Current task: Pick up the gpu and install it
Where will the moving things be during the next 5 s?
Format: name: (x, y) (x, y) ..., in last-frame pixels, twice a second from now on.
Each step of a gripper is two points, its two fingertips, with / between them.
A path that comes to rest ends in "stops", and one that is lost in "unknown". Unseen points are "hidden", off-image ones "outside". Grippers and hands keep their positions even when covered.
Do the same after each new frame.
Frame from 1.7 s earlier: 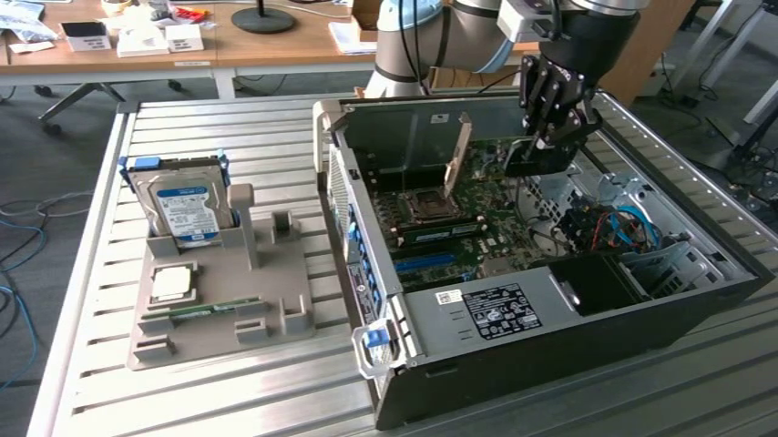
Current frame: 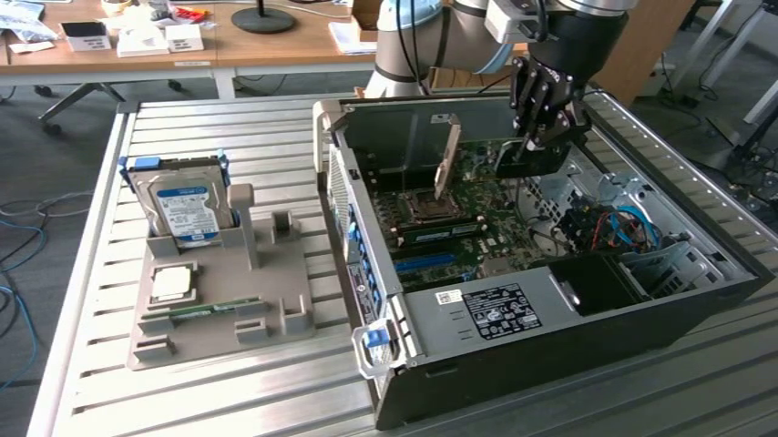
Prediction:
graphics card with metal bracket: (502, 160) (501, 160) (500, 160) (500, 161) (499, 166) (497, 169) (497, 169) (495, 170) (491, 172) stops
gripper: (517, 150)/(523, 159) (517, 150)/(523, 159) (516, 150)/(522, 159) (515, 151)/(520, 160) (514, 157)/(520, 167) (513, 160)/(518, 169) (513, 160)/(518, 169) (510, 161)/(515, 170) (506, 162)/(512, 171) stops

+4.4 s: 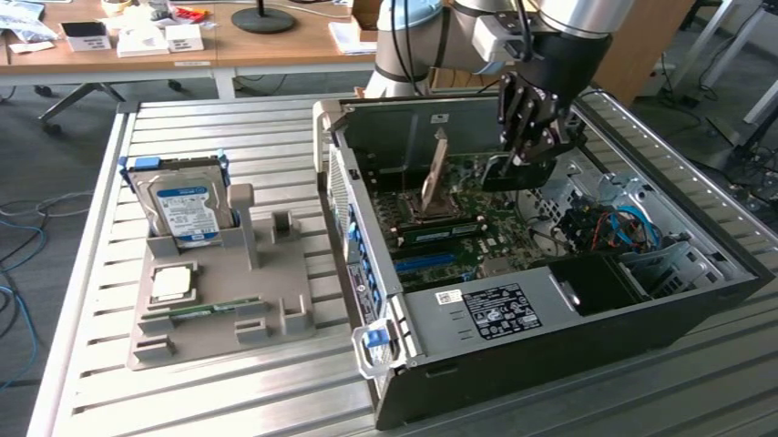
graphics card with metal bracket: (487, 174) (487, 175) (486, 177) (485, 178) (485, 178) (485, 179) (485, 180) (484, 184) (482, 188) (481, 191) (479, 195)
gripper: (504, 164)/(509, 173) (503, 165)/(509, 174) (503, 166)/(508, 175) (501, 170)/(507, 179) (501, 170)/(507, 180) (501, 170)/(507, 180) (501, 171)/(506, 181) (500, 174)/(505, 184) (498, 179)/(503, 189) stops

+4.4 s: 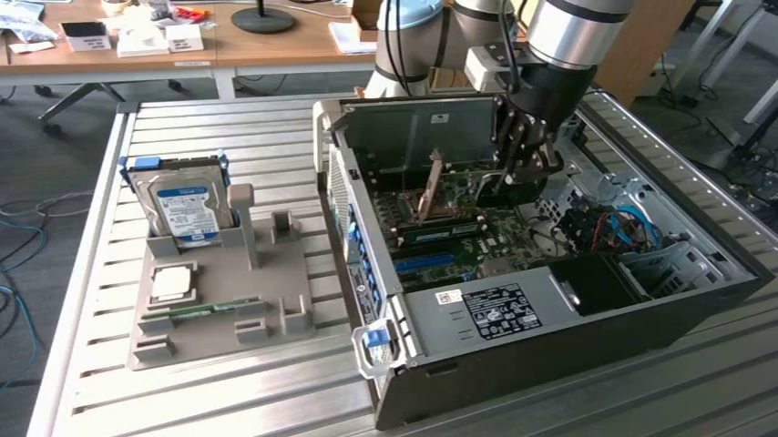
graphics card with metal bracket: (481, 191) (480, 194) (478, 198) (476, 201) (474, 203) (470, 207) (467, 210) stops
gripper: (497, 181)/(502, 191) (498, 184)/(503, 193) (497, 186)/(502, 196) (492, 190)/(497, 200) (491, 193)/(496, 203) (487, 197)/(493, 206) (483, 200)/(488, 210) stops

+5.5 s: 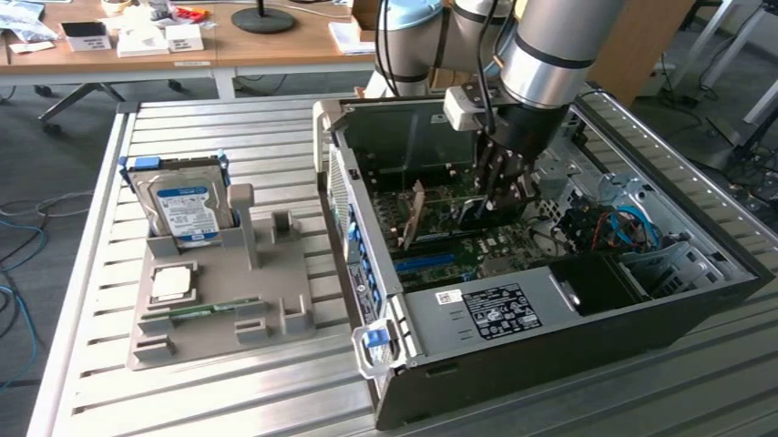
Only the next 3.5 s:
graphics card with metal bracket: (463, 215) (462, 217) (461, 218) (459, 218) (459, 220) (456, 222) (453, 224) (450, 227)
gripper: (479, 206)/(484, 215) (479, 208)/(484, 217) (478, 208)/(483, 217) (476, 209)/(481, 218) (475, 209)/(481, 219) (473, 210)/(478, 220) (470, 214)/(475, 224) (467, 217)/(472, 227)

